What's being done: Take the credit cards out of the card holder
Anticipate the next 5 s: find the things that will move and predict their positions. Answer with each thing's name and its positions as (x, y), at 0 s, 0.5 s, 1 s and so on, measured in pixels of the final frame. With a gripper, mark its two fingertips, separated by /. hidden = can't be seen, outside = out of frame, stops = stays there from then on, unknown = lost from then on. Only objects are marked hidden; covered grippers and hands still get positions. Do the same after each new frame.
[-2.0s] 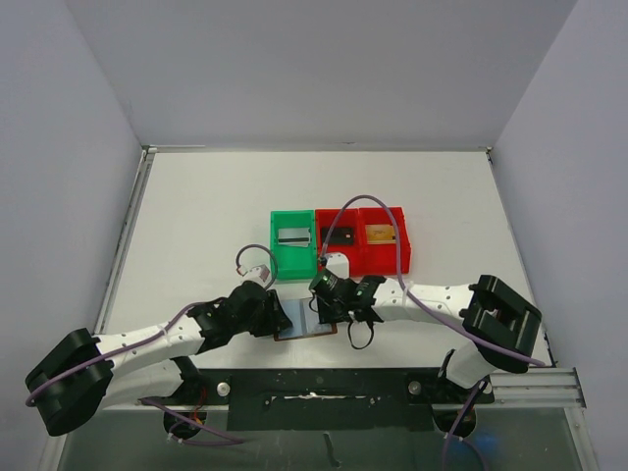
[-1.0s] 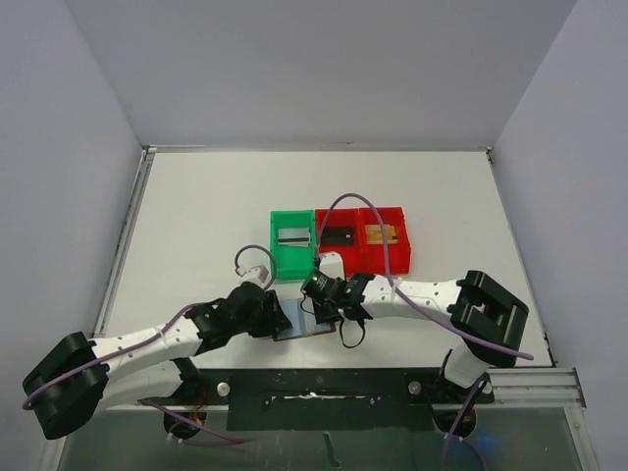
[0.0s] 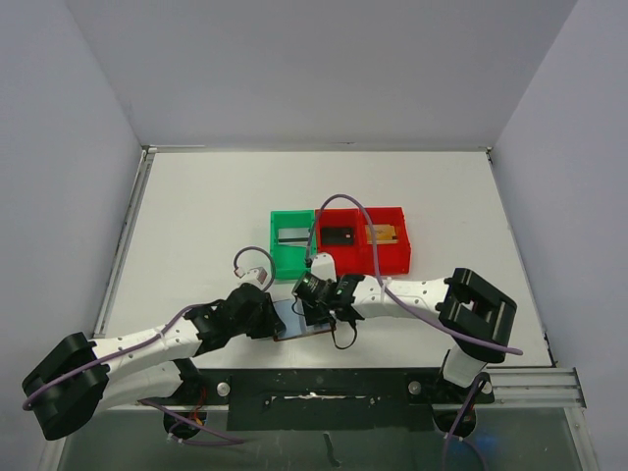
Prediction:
robot's right gripper: (312, 316)/(327, 313) (316, 315)/(320, 314) (311, 312)/(315, 311) (295, 313)/(300, 311) (306, 308)/(319, 306) (307, 313)/(323, 310) (311, 314)/(332, 309) (309, 315)/(326, 311) (307, 311)/(327, 306) (313, 315)/(328, 311) (313, 314)/(326, 311)

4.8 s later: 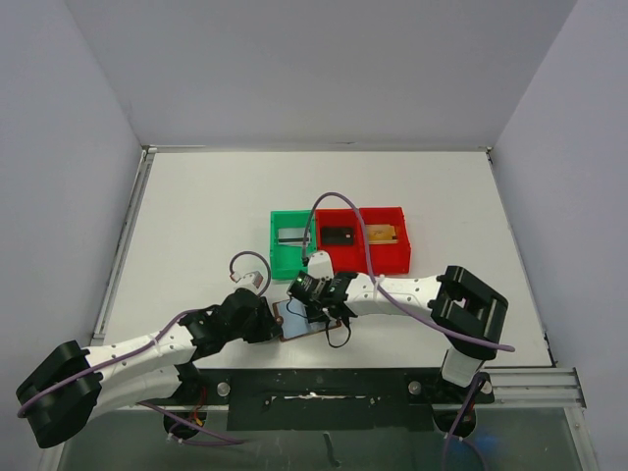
robot's left gripper: (280, 331)/(282, 331) (281, 331)/(283, 331) (281, 331)/(282, 331) (273, 327)/(279, 326) (283, 322)/(291, 321) (284, 319)/(293, 317) (284, 318)/(293, 316) (286, 326)/(294, 324) stops
robot's right gripper: (316, 313)/(327, 310) (307, 312)/(322, 308) (282, 315)/(296, 310) (298, 294)/(316, 292) (320, 282)/(348, 284) (308, 299)/(334, 300) (297, 308)/(312, 309) (299, 313)/(307, 313) (299, 314)/(303, 314) (305, 310)/(311, 311) (305, 313)/(311, 313)

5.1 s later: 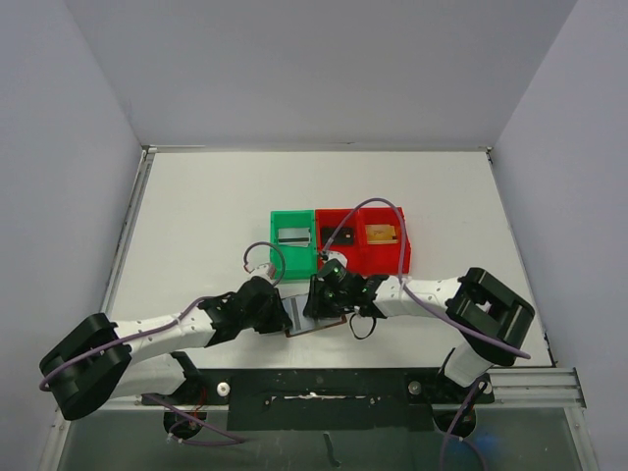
silver credit card with black stripe: (305, 313) (305, 312) (305, 311) (306, 312) (306, 313) (307, 312) (312, 312) (317, 317) (317, 321) stops
robot's left gripper: (290, 324)/(291, 323) (290, 323)/(292, 323) (290, 323)/(292, 323) (290, 323)/(291, 323) (287, 324)/(290, 324) (287, 321)/(296, 320) (292, 319)/(293, 319) (286, 323)/(287, 323) (280, 320)/(286, 320) (301, 319)/(307, 319) (307, 324)/(309, 323)
robot's right gripper: (305, 313)/(311, 313) (308, 314)/(312, 315) (310, 312)/(310, 312) (317, 315)/(317, 315) (322, 318)/(323, 318) (312, 310)/(317, 312) (315, 311)/(316, 312) (321, 318)/(321, 318) stops

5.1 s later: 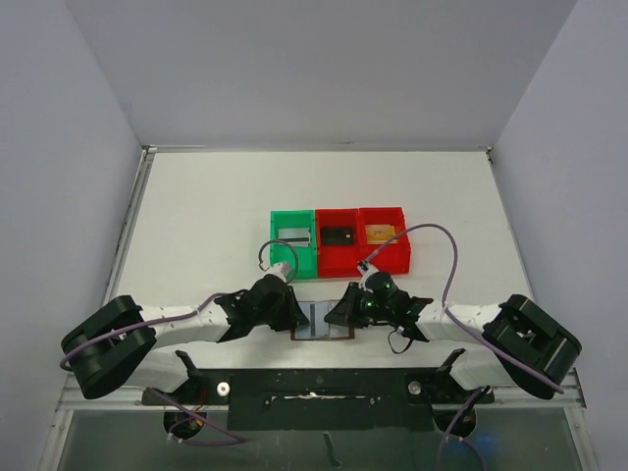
silver credit card with black stripe: (323, 320) (333, 317) (328, 311) (330, 310) (330, 310) (335, 307) (344, 303) (353, 298) (359, 289) (352, 294) (352, 284)
robot's left gripper: (307, 322)/(308, 321) (307, 317)/(309, 316) (319, 307)/(325, 306) (317, 315)/(317, 315) (317, 315)/(317, 315) (314, 315)/(314, 315) (303, 317)/(303, 317) (316, 303)/(322, 303) (317, 312)/(322, 311) (301, 306)/(306, 305) (268, 285)/(281, 283)
robot's right gripper: (326, 318)/(326, 318) (336, 315)/(336, 315) (329, 310)/(329, 310) (330, 310)/(330, 310) (327, 311)/(330, 312) (326, 309)/(326, 309) (335, 298)/(335, 298) (354, 298)/(354, 298) (361, 292)/(361, 292) (353, 296)/(353, 296) (356, 287)/(356, 287)

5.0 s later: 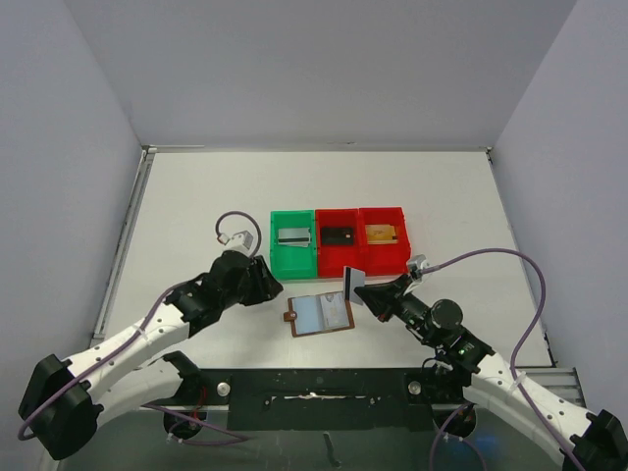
silver credit card with black stripe: (354, 286) (332, 264) (296, 241) (293, 238) (293, 238) hidden hidden (294, 237) (294, 237) (294, 237) hidden
robot's left gripper: (271, 289)/(281, 287) (216, 258)/(241, 252) (197, 259)/(225, 252) (183, 257)/(212, 248) (177, 256)/(207, 245) (178, 256)/(207, 246) (178, 257)/(208, 247) (181, 257)/(210, 247) stops
robot's right gripper: (356, 287)/(356, 287) (337, 268)/(337, 268) (294, 235)/(294, 235) (294, 229)/(294, 229) (292, 225)/(292, 225) (297, 232)/(297, 226) (297, 239)/(298, 227) (293, 234)/(297, 219) (312, 221)/(334, 207) (288, 236)/(297, 233) (284, 242)/(291, 241)

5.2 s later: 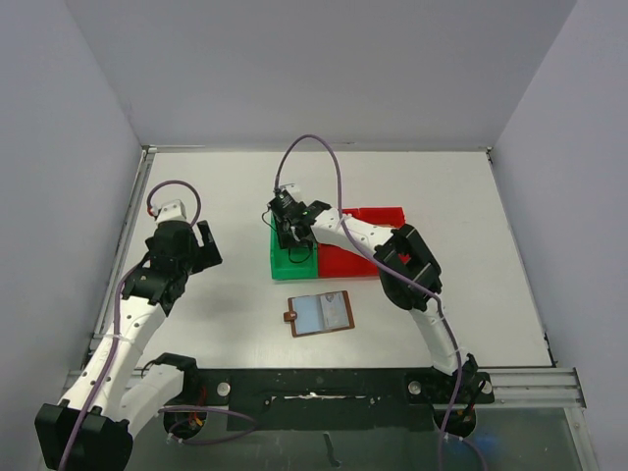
robot's left gripper: (184, 259)/(213, 250) (183, 259)/(212, 250) (182, 259)/(211, 249) (182, 259)/(211, 249) (185, 259)/(214, 250) (252, 274)/(271, 266) (295, 298)/(312, 294) (304, 307)/(319, 303) (307, 316)/(316, 314) (296, 311)/(305, 309) (296, 314)/(299, 313)
robot's right gripper: (285, 243)/(292, 241) (286, 245)/(293, 244) (285, 244)/(294, 242) (282, 242)/(295, 241) (275, 232)/(291, 230) (316, 282)/(332, 281) (328, 294)/(343, 295) (330, 303)/(344, 304) (336, 306)/(337, 306) (332, 304)/(339, 304) (325, 304)/(333, 304)

